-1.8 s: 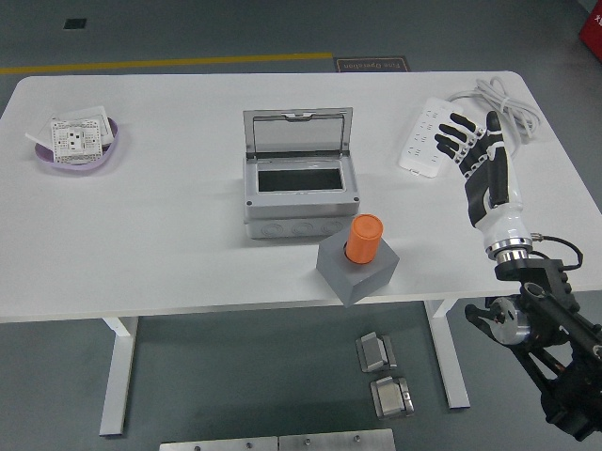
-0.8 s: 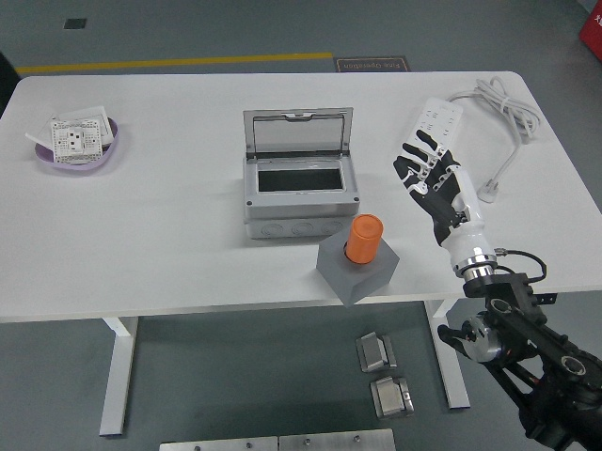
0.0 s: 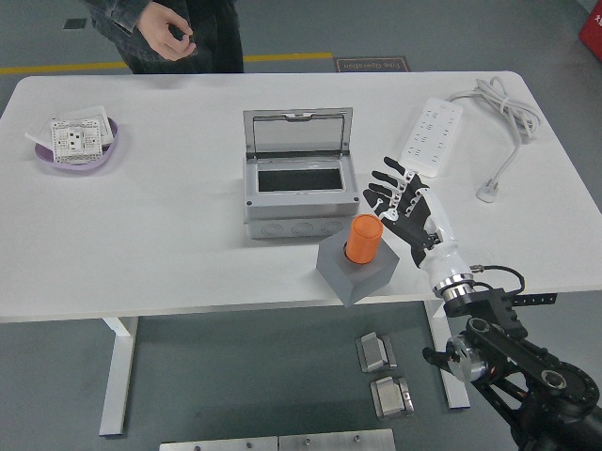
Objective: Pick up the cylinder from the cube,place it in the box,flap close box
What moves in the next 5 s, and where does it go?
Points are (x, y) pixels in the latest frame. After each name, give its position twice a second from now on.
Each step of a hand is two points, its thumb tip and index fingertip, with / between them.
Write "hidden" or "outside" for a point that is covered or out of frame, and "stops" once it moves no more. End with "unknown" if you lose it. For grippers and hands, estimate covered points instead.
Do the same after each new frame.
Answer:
orange cylinder: (363, 240) (363, 240) (363, 240) (363, 240) (363, 240) (363, 240) (363, 240) (366, 238) (367, 238) (369, 235) (362, 205)
black and white robot hand: (381, 218)/(385, 159) (358, 212)/(372, 165) (346, 213)/(363, 173) (342, 220)/(359, 181) (340, 226)/(356, 186) (339, 232)/(353, 191) (340, 228)/(354, 189) (350, 232)/(350, 196) (352, 232)/(347, 204) (352, 227)/(346, 207) (341, 196)/(335, 178)
human hand on the left: (191, 32)/(193, 47) (186, 38)/(188, 50) (204, 45)/(206, 58) (251, 63)/(251, 79) (275, 88)/(276, 108) (279, 109)/(283, 132) stops
human hand on the right: outside (287, 97)/(289, 108) (289, 104)/(294, 119) (295, 111)/(304, 136) (299, 109)/(308, 143) (301, 103)/(308, 144) stops

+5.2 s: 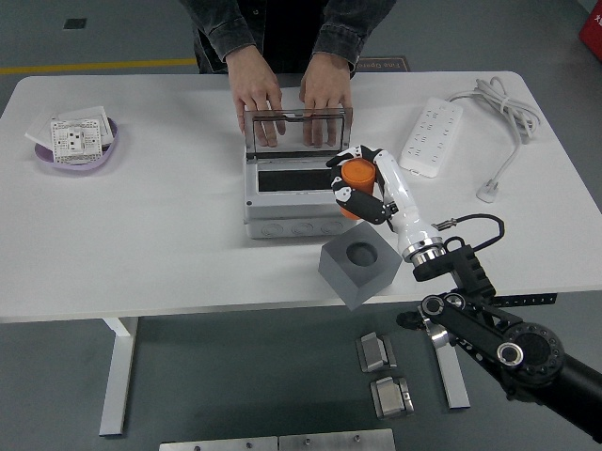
orange cylinder: (357, 189) (322, 139) (304, 156) (306, 164) (304, 169) (304, 171) (293, 180) stops
black and white robot hand: (334, 181)/(327, 163) (290, 144)/(279, 125) (278, 167)/(268, 147) (284, 176)/(274, 160) (283, 182)/(271, 164) (284, 183)/(264, 153) (284, 189)/(265, 148) (281, 161)/(272, 114) (286, 123)/(275, 74) (292, 137)/(286, 91) (299, 160)/(290, 114)

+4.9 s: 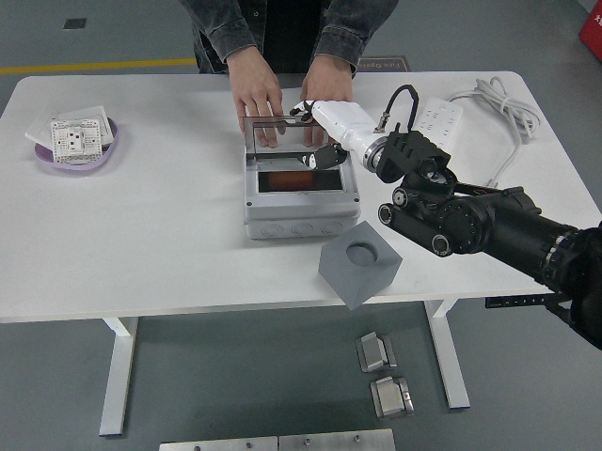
transparent hinged box lid: (298, 136) (298, 141) (299, 152) (299, 172) stops
black and white robot hand: (298, 158)/(291, 112) (300, 168)/(289, 121) (298, 185)/(287, 137) (305, 197)/(299, 149) (335, 190)/(338, 141) (391, 183)/(407, 138) (423, 179)/(438, 144) (445, 180)/(438, 146) (462, 140)/(435, 131) (479, 101)/(435, 106) (493, 76)/(443, 80)
human hand on the left: (280, 109)/(283, 133) (280, 107)/(282, 133) (281, 104)/(282, 132) (280, 94)/(279, 123) (224, 66)/(212, 76) (55, 40)/(19, 21) outside outside outside outside outside

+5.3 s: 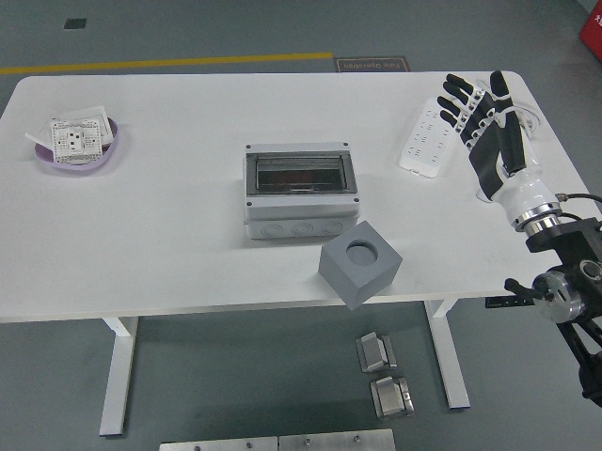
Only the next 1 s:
black and white robot hand: (496, 72)/(448, 77) (503, 75)/(454, 81) (520, 72)/(468, 78)

